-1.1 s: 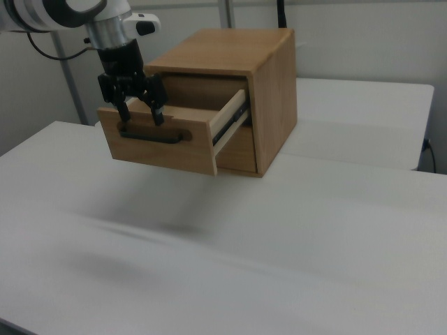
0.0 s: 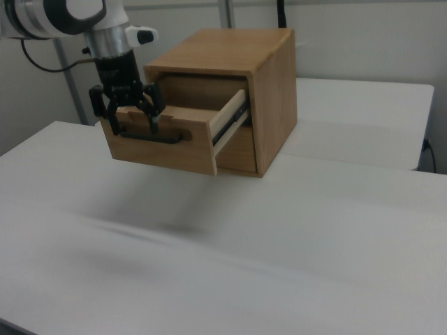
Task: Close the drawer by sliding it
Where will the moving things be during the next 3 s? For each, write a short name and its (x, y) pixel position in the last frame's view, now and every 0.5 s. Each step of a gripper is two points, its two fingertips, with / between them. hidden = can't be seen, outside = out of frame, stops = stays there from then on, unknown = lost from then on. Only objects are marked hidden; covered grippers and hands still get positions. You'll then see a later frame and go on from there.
wooden drawer with black handle: (175, 128) (175, 128) (186, 116) (198, 104) (204, 98) stops
gripper: (156, 132)/(121, 134) (147, 143)/(141, 143) (163, 142)/(163, 142) (189, 118)/(189, 118) (202, 104)/(202, 104) (189, 109)/(189, 109) (130, 113)/(118, 106)

